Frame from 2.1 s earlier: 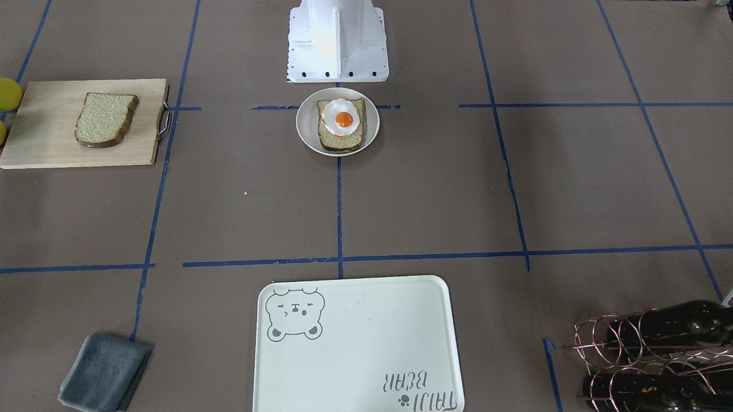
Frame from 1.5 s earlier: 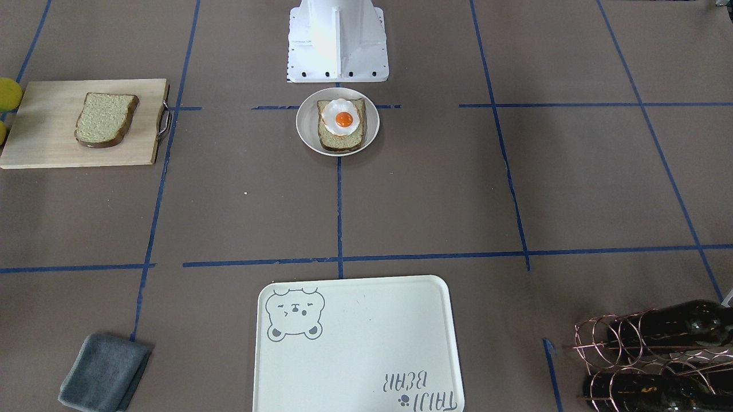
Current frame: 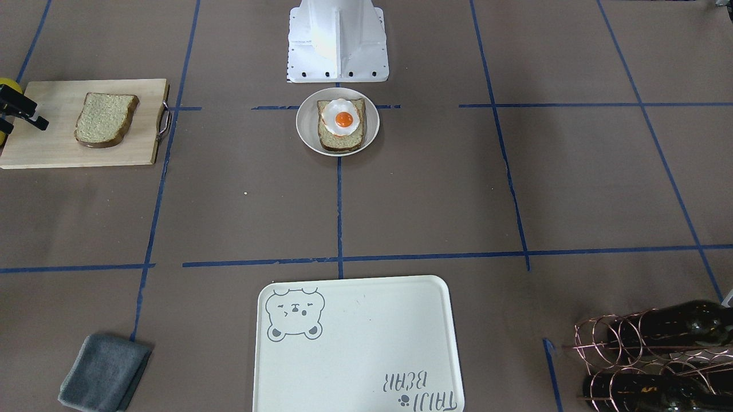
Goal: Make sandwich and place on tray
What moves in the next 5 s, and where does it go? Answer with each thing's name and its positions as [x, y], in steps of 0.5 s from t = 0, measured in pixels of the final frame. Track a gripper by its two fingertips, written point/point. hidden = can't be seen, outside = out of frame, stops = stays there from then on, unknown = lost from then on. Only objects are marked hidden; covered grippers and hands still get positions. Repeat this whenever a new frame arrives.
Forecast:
plain bread slice: [105, 119] [105, 119] [105, 119] [105, 119] [105, 119] [105, 119] [104, 119] [108, 115] [111, 110] [186, 109] [261, 108]
robot's right gripper: [41, 128]/[9, 132] [84, 124]/[53, 128] [96, 122]/[65, 124] [93, 118]/[65, 119] [97, 116]/[72, 117] [95, 118]/[74, 118] [89, 119]/[84, 119] [88, 115]/[86, 115] [100, 102]/[99, 103] [164, 112]/[163, 113] [270, 112]/[269, 113]

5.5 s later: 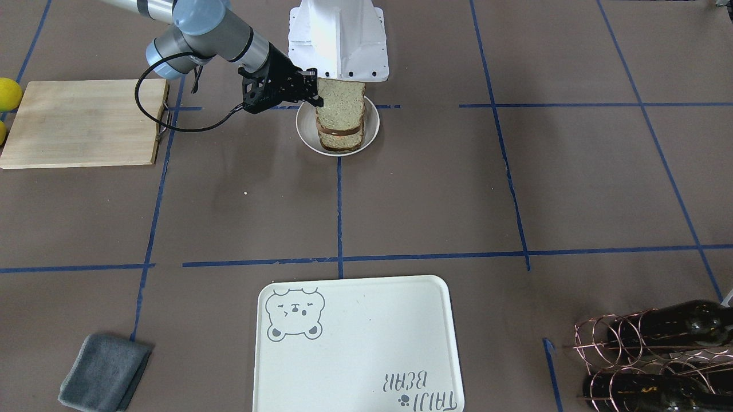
robot's left gripper: outside outside outside outside outside [711, 146]/[676, 128] [604, 146]/[574, 127] [497, 132]/[469, 120] [420, 114]/[396, 110] [393, 115]/[373, 113] [383, 116]/[368, 115]
robot's right gripper: [323, 105]/[322, 106] [327, 107]/[325, 107] [325, 113]/[323, 113] [326, 116]/[320, 118] [331, 105]/[303, 115] [266, 104]/[238, 112] [174, 115]/[147, 117] [153, 120]/[127, 121] stops

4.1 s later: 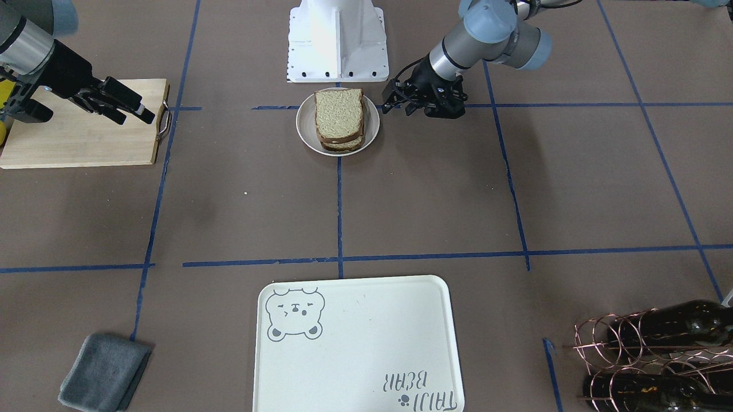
plain bread slice: [339, 116] [339, 116] [339, 116] [338, 117] [329, 122] [316, 129] [308, 148] [321, 216] [334, 284] [342, 325] [343, 332]
white round plate: [338, 121] [338, 121] [337, 122] [336, 122] [327, 129] [315, 138] [309, 158] [324, 224] [340, 289] [348, 329] [349, 336]
bread slice with egg: [341, 125] [341, 125] [341, 125] [340, 125] [332, 131] [320, 141] [313, 161] [326, 224] [340, 287] [347, 326] [347, 332]
robot's left gripper: [407, 114]/[384, 111] [389, 115]/[372, 114] [381, 117]/[366, 116] [378, 119]/[368, 118] [369, 114]/[368, 114] [352, 110]/[351, 110] [351, 140]/[350, 140] [360, 210]/[359, 211] [372, 273]/[371, 274] [371, 291]/[370, 292] [370, 291]/[366, 296]
robot's right gripper: [153, 121]/[126, 122] [153, 122]/[127, 123] [154, 122]/[127, 122] [154, 122]/[127, 123] [154, 121]/[127, 122] [153, 122]/[127, 122] [150, 122]/[124, 123] [139, 122]/[114, 123] [127, 116]/[103, 119] stops

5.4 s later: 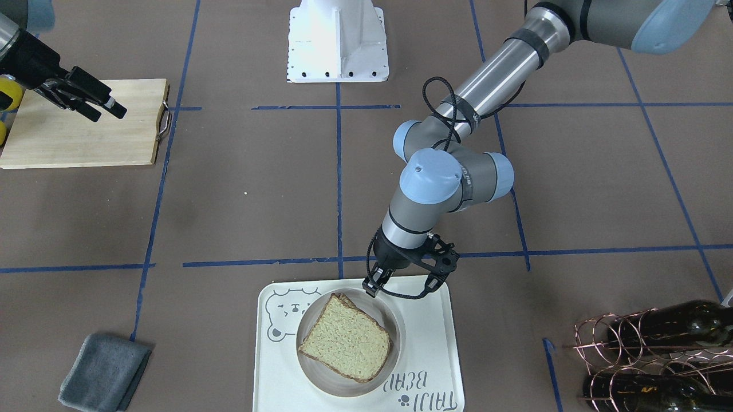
robot's left gripper: [380, 282]/[372, 291] [430, 228]/[421, 233] [550, 194]/[524, 193] [712, 181]/[666, 170] outside outside outside outside outside outside outside
robot's right gripper: [124, 116]/[100, 119] [113, 116]/[90, 119] [42, 122]/[19, 127] outside outside outside outside outside outside outside outside

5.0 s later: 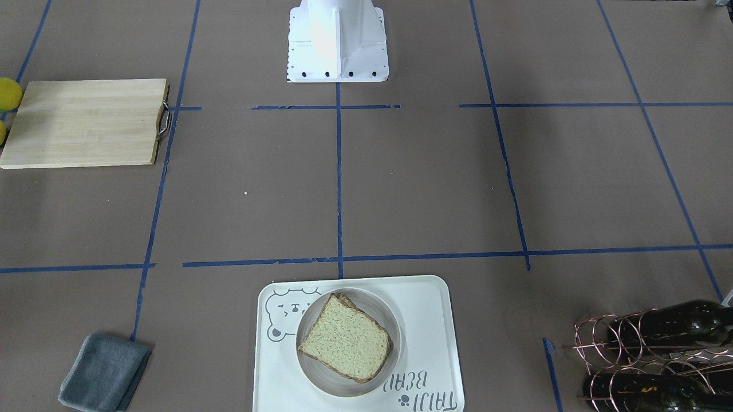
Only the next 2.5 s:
robot's left gripper: outside outside outside outside/[730, 126] outside/[728, 120] outside

